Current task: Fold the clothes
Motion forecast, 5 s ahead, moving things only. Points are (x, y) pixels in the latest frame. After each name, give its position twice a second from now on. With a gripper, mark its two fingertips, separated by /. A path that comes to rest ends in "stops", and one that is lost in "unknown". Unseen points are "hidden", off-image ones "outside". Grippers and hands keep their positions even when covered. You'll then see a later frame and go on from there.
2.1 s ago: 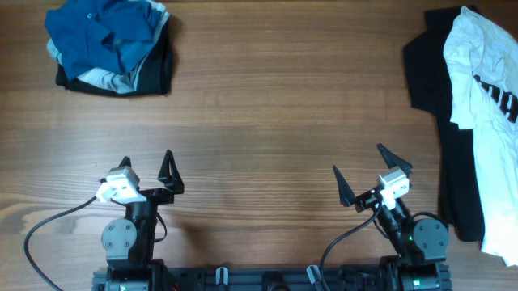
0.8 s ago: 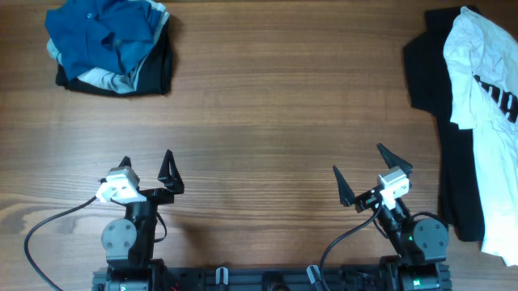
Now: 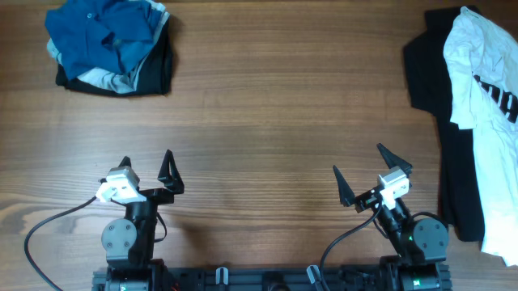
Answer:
robot's left gripper: (129, 158)/(167, 151) (129, 158)/(167, 151) (131, 155)/(170, 151) (134, 154)/(173, 151) (135, 155)/(174, 152) (121, 134)/(164, 125) (129, 106)/(171, 95) (148, 114)/(186, 103) (163, 111)/(201, 104) stops
robot's right gripper: (335, 168)/(376, 147) (336, 167)/(377, 146) (338, 165)/(380, 145) (339, 164)/(382, 144) (342, 161)/(387, 141) (344, 115)/(391, 89) (332, 72)/(370, 57) (461, 55)/(499, 71) (451, 88)/(475, 101) (459, 93)/(477, 104) (467, 102)/(468, 102)

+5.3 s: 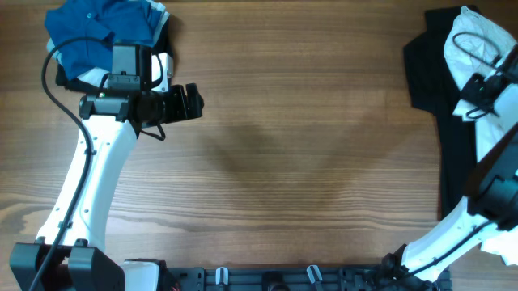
white T-shirt with black print: (494, 124) (466, 120) (336, 134) (306, 128) (306, 118) stops
robot's left gripper: (165, 110)/(201, 103) (172, 106)/(193, 103) (108, 110)/(138, 96) (119, 124)/(155, 111) (189, 107)/(227, 109) (230, 93)/(259, 100) (278, 94)/(305, 106) (176, 94)/(207, 82) (152, 106)/(184, 90) (153, 106)/(183, 91) (137, 75)/(162, 66)
robot's right gripper: (479, 91)/(480, 91) (466, 46)/(466, 46) (283, 96)/(284, 96) (302, 61)/(303, 60) (316, 65)/(343, 59) (329, 79)/(356, 77) (383, 71)/(413, 79) (323, 125)/(344, 125) (291, 154)/(308, 151) (313, 145)/(313, 145) (320, 86)/(320, 86)

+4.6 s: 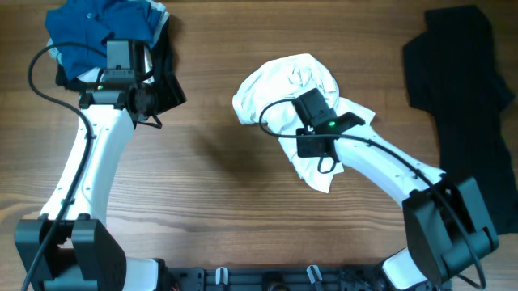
white T-shirt with black print: (306, 118) (306, 118) (305, 118) (304, 118) (303, 118) (301, 121) (308, 138) (320, 140) (323, 138) (318, 128) (284, 99)
robot's left gripper: (155, 103)/(180, 91) (121, 71)/(147, 61) (96, 95)/(133, 76) (105, 104)/(140, 86) (109, 105)/(143, 87) (114, 92)/(146, 76) (100, 87)/(134, 72) (208, 77)/(239, 79) (247, 98)/(277, 111) (260, 111)/(261, 111) (161, 50)/(162, 50)
robot's right gripper: (313, 143)/(313, 143) (318, 86)/(318, 86) (298, 131)/(326, 126) (299, 154)/(317, 151) (324, 152)/(324, 152) (333, 110)/(334, 110) (339, 131)/(339, 131) (389, 115)/(390, 115) (389, 109)/(389, 109) (388, 106)/(388, 106) (386, 78)/(386, 78)

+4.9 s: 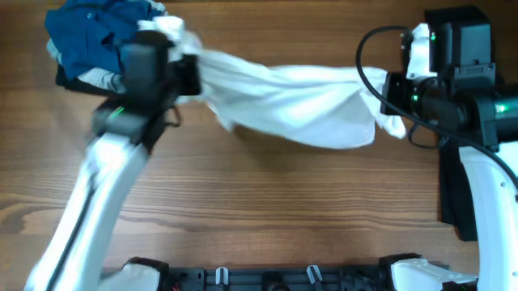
white T-shirt with black print: (287, 97) (271, 107) (271, 125) (280, 137) (282, 116) (283, 109) (283, 109) (283, 109) (283, 109) (274, 106) (269, 106)
robot's left gripper: (185, 58)/(185, 58) (152, 86)/(153, 86) (132, 93)/(133, 93) (145, 101)/(145, 101) (179, 70)/(186, 69) (147, 83)/(191, 75) (161, 179)/(196, 159) (172, 182)/(198, 164) (189, 163)/(190, 163) (159, 149)/(159, 149) (149, 148)/(149, 148)
robot's right gripper: (385, 87)/(386, 87) (406, 90)/(407, 90) (417, 104)/(417, 104) (417, 100)/(417, 100) (377, 51)/(381, 51) (375, 57)/(415, 61) (380, 88)/(421, 100) (377, 95)/(416, 107) (377, 97)/(416, 109) (373, 118)/(403, 127) (366, 146)/(387, 154)

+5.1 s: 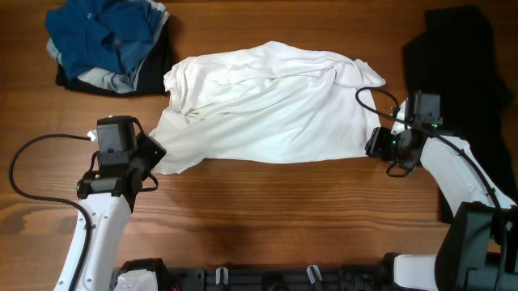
white T-shirt with black print: (268, 107) (267, 107) (266, 109) (263, 97) (259, 89) (254, 107) (255, 108) (266, 84) (277, 60) (283, 58) (284, 98)
robot's left gripper: (149, 149)/(149, 149) (151, 159)/(151, 158) (151, 161)/(151, 161) (112, 93)/(112, 93) outside outside outside outside outside (134, 73)/(134, 73) (130, 122)/(130, 122)
robot's right gripper: (368, 146)/(388, 154) (368, 145)/(385, 153) (372, 141)/(373, 141) (431, 71)/(431, 71) outside outside outside outside outside (478, 36)/(479, 37) (462, 95)/(463, 95)

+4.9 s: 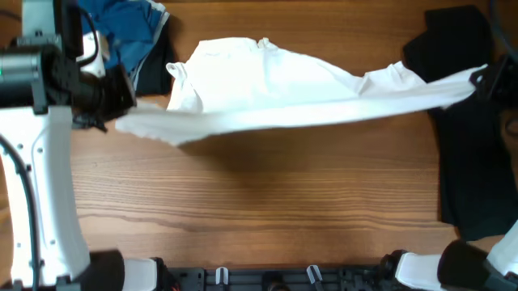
white T-shirt with black print: (283, 91) (287, 129) (287, 119) (287, 119) (287, 119) (287, 119) (287, 119) (287, 119) (287, 119) (287, 119) (289, 115)
robot's left gripper: (127, 108)/(127, 108) (152, 161)/(152, 161) (157, 124)/(157, 124) (167, 109)/(167, 109) (185, 105)/(193, 101) (153, 106)/(186, 94) (166, 20)/(208, 17) (187, 31)/(220, 31) (189, 46)/(219, 46) (213, 46)/(221, 46) (211, 12)/(211, 12)
robot's right gripper: (474, 80)/(474, 80) (429, 162)/(430, 163) (426, 161)/(426, 162) (419, 154)/(419, 154) (418, 142)/(421, 144) (423, 109)/(449, 127) (427, 76)/(459, 87) (420, 81)/(452, 92) stops

